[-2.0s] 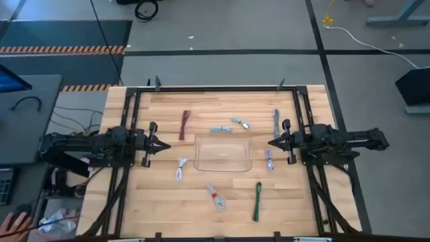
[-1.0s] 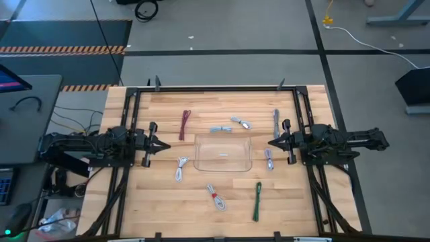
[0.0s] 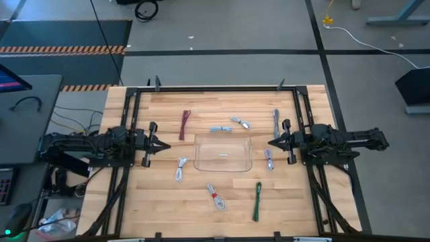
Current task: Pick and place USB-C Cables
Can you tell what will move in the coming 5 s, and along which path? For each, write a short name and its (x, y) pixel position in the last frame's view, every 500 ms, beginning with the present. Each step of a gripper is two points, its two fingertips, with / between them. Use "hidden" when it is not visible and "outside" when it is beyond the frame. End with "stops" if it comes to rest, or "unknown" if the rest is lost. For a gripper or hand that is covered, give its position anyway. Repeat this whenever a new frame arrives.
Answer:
robot's left gripper: (171, 146)/(171, 147) (171, 145)/(171, 146) (166, 141)/(165, 142) (165, 140)/(165, 141) (161, 133)/(161, 133) (173, 121)/(173, 121) (170, 106)/(170, 107) stops
robot's right gripper: (268, 143)/(268, 142) (268, 143)/(268, 142) (270, 142)/(269, 142) (273, 139)/(273, 138) (286, 126)/(286, 126) (293, 103)/(293, 103) (317, 90)/(317, 90) (296, 97)/(297, 94) (296, 118)/(298, 115) (287, 119)/(293, 114) (273, 121)/(280, 118)

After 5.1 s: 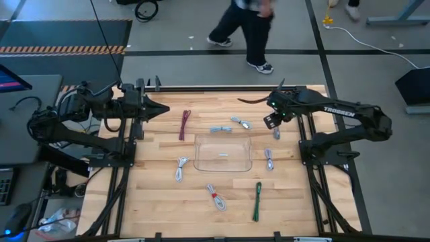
grey bundled cable: (276, 124) (276, 124) (276, 124) (276, 124) (276, 124) (268, 111) (257, 95) (242, 104) (234, 113) (229, 114) (223, 116)
robot's left gripper: (170, 108)/(170, 109) (170, 108)/(170, 109) (170, 108)/(170, 109) (170, 108)/(170, 109) (170, 108)/(170, 109) (170, 108)/(170, 109) (180, 108)/(180, 109) (202, 102)/(202, 111) (215, 101)/(214, 112) (218, 106)/(217, 117) (221, 105)/(219, 116)
robot's right gripper: (272, 121)/(279, 117) (272, 123)/(279, 121) (275, 126)/(282, 124) (271, 128)/(277, 126) (274, 127)/(276, 127) (267, 120)/(267, 120) (253, 98)/(254, 97) (242, 110)/(241, 109) (225, 126)/(225, 125) (223, 125)/(223, 124) (223, 121)/(222, 120)

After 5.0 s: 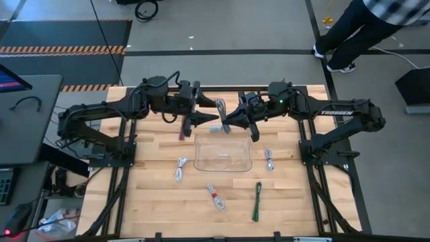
grey bundled cable: (223, 116) (224, 114) (224, 114) (224, 114) (218, 124) (207, 140) (212, 146) (219, 146) (220, 148) (222, 151) (219, 152)
robot's left gripper: (221, 105)/(219, 116) (227, 99)/(226, 110) (226, 104)/(226, 105) (226, 104)/(226, 105) (221, 119)/(221, 120) (212, 139)/(212, 140) (221, 146)/(221, 147) (229, 144)/(228, 145) (230, 148)/(230, 148) (229, 148)/(229, 149) (226, 151)/(226, 151)
robot's right gripper: (223, 121)/(222, 120) (223, 121)/(222, 120) (223, 120)/(222, 119) (230, 124)/(226, 114) (262, 104)/(258, 94) (265, 98)/(263, 89) (265, 93)/(264, 85) (274, 88)/(273, 79) (310, 92)/(307, 80) (340, 99)/(336, 86) (337, 100)/(333, 87)

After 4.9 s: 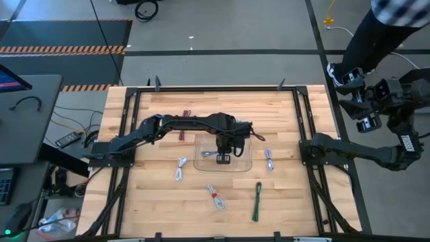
robot's left gripper: (226, 151)/(226, 152) (227, 149)/(226, 150) (227, 151)/(227, 151) (226, 152)/(226, 153) (226, 153)/(226, 154) (226, 151)/(226, 155) (232, 146)/(232, 154) (226, 129)/(228, 137) (208, 115)/(212, 122) (201, 99)/(206, 106) (178, 79)/(185, 84)
robot's right gripper: (337, 100)/(333, 87) (336, 100)/(332, 88) (336, 100)/(332, 88) (335, 100)/(331, 88) (332, 102)/(328, 90) (332, 102)/(328, 90) (331, 102)/(327, 91) (326, 102)/(323, 91) stops

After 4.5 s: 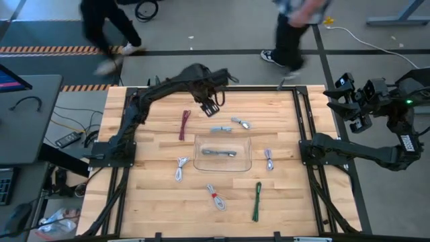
maroon bundled cable: (184, 124) (184, 124) (184, 124) (184, 124) (184, 124) (184, 124) (187, 124) (187, 124) (194, 106) (205, 100) (215, 128)
robot's left gripper: (201, 99)/(206, 106) (178, 79)/(185, 84) (167, 86)/(173, 91) (168, 117)/(174, 120) (176, 127)/(182, 128) (181, 122)/(187, 124) (183, 127)/(189, 128) (185, 128)/(186, 128) (192, 107)/(192, 107) (199, 99)/(199, 99) (216, 137)/(215, 138)

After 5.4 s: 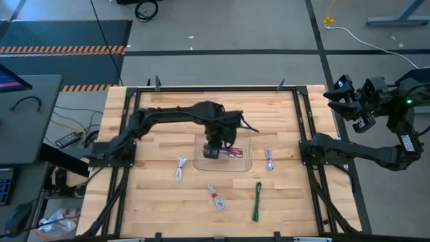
robot's left gripper: (219, 148)/(219, 149) (222, 153)/(222, 154) (219, 150)/(219, 151) (212, 153)/(213, 154) (219, 155)/(219, 156) (218, 153)/(218, 158) (219, 145)/(220, 151) (228, 121)/(230, 128) (208, 87)/(212, 95) (200, 88)/(204, 97) (196, 93)/(199, 101)
robot's right gripper: (326, 103)/(322, 94) (326, 105)/(322, 96) (326, 108)/(321, 99) (326, 110)/(321, 101) (326, 109)/(321, 101) (326, 109)/(321, 100) (326, 109)/(321, 100) (310, 114)/(306, 108) (291, 135)/(291, 133) (282, 143)/(286, 141) (271, 156)/(277, 153)

